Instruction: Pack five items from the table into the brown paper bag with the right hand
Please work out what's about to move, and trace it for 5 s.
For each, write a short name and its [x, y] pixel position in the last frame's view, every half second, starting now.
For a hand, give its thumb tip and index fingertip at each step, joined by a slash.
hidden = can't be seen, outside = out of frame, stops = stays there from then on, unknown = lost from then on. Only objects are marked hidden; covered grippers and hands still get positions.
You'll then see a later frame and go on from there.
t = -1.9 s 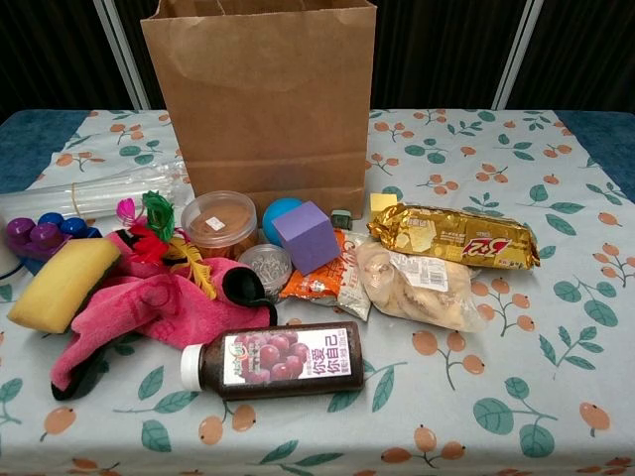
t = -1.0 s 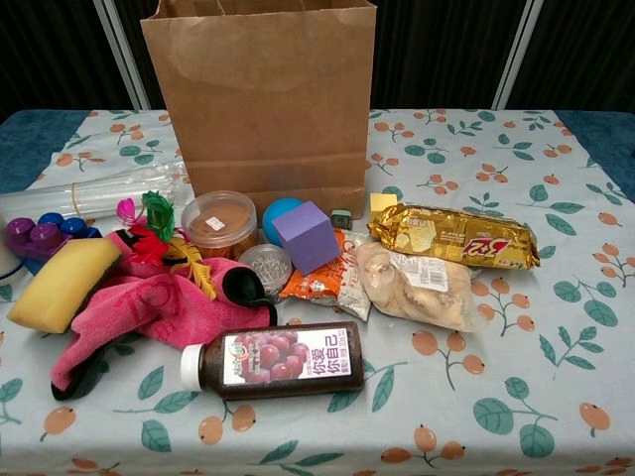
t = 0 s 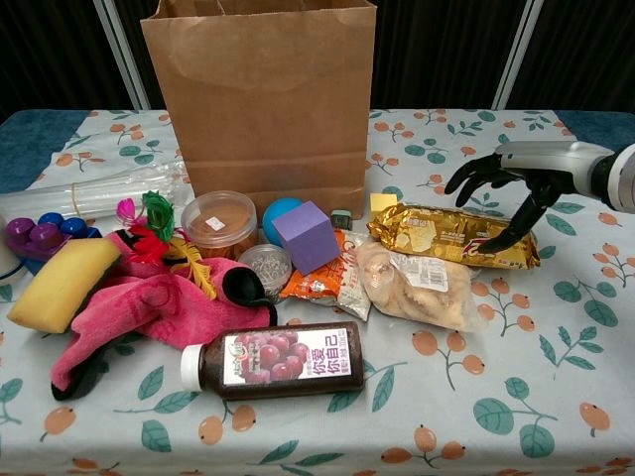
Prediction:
gold cracker packet: [454, 236] [455, 236] [475, 170] hidden hidden [223, 3] hidden hidden hidden hidden hidden
brown paper bag: [265, 107] [265, 107] [265, 107] [265, 107] [265, 107] [263, 107] [256, 103] [246, 98] stops
right robot hand: [479, 249]/[446, 191] [473, 244]/[454, 206] [493, 177]/[475, 134] outside outside outside outside outside outside [507, 230]/[472, 142] [444, 290]/[424, 184]

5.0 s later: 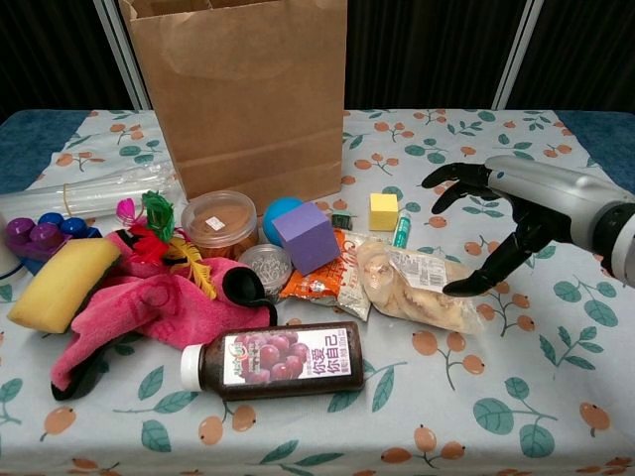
clear bag of pastries: [418, 286] [414, 284] [416, 277] [430, 116] hidden hidden [234, 2] hidden hidden hidden hidden
right robot hand: [444, 290]/[424, 184] [440, 323]/[429, 215] [429, 301]/[425, 241] [444, 145]/[450, 80] outside outside outside outside [473, 60]/[444, 2] [449, 184]/[413, 115] [353, 239]/[317, 168]

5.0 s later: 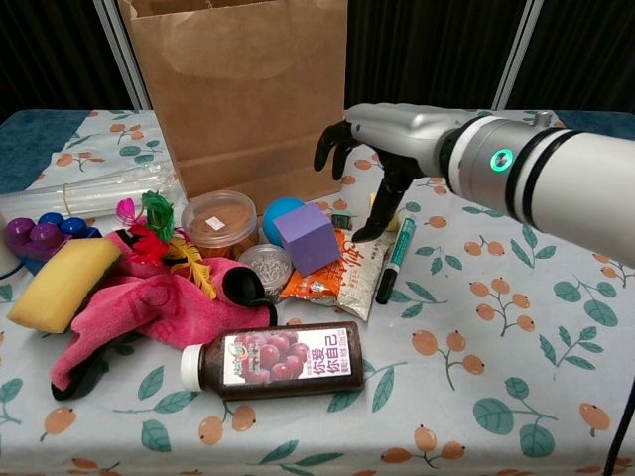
purple cube: [307, 237] [307, 237] [307, 237] [312, 239] [288, 113] hidden hidden hidden hidden hidden hidden
right robot hand: [353, 239]/[317, 168] [311, 257]/[277, 184] [308, 259]/[277, 193] [310, 253]/[292, 207] [285, 126]/[270, 71] outside outside outside outside [438, 171]/[384, 79] [402, 322]/[332, 226]

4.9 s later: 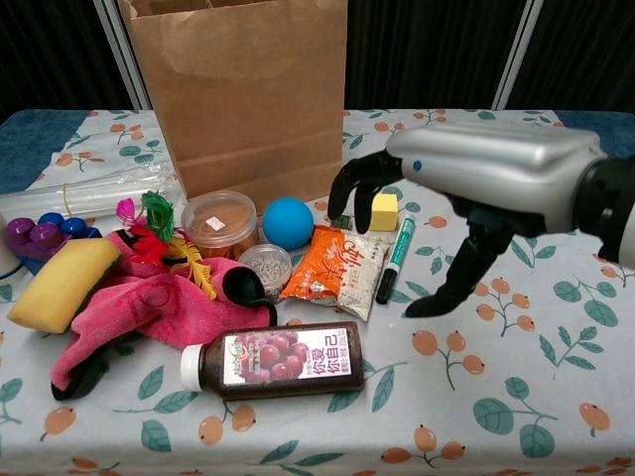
grape juice bottle: [276, 361] [276, 361] [276, 361] [276, 361] [276, 361] [271, 354] [282, 320] [317, 257] [333, 195] [351, 104] hidden
right robot hand: [407, 313]/[332, 216] [384, 359]/[330, 263] [348, 385]/[304, 291] [322, 400]/[280, 313] [313, 407]/[272, 324] [305, 395]/[271, 317] [310, 355]/[281, 283] [332, 292]/[303, 222] [341, 234]/[311, 152] [359, 143]/[333, 51] outside

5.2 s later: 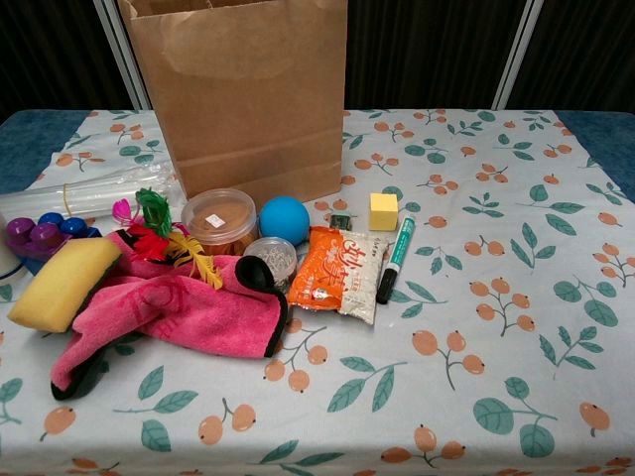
robot's right hand: outside outside outside outside outside outside outside outside outside outside [518, 141]

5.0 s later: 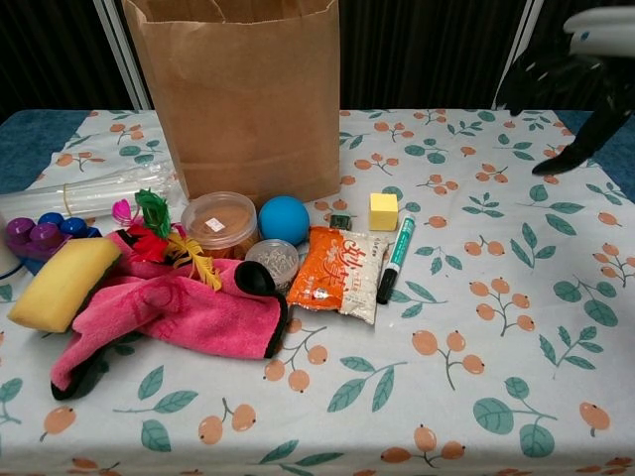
small yellow cube: [383, 211] [383, 211] [383, 211] [382, 211] [382, 211] [383, 211] [382, 200] [389, 122] hidden hidden hidden
right robot hand: [534, 172]/[498, 104] [457, 190]/[438, 134] [409, 200]/[397, 157] [385, 208]/[376, 178] [382, 205]/[373, 178] [381, 210]/[374, 181] [379, 205]/[375, 178] [386, 128]/[382, 97] outside outside outside

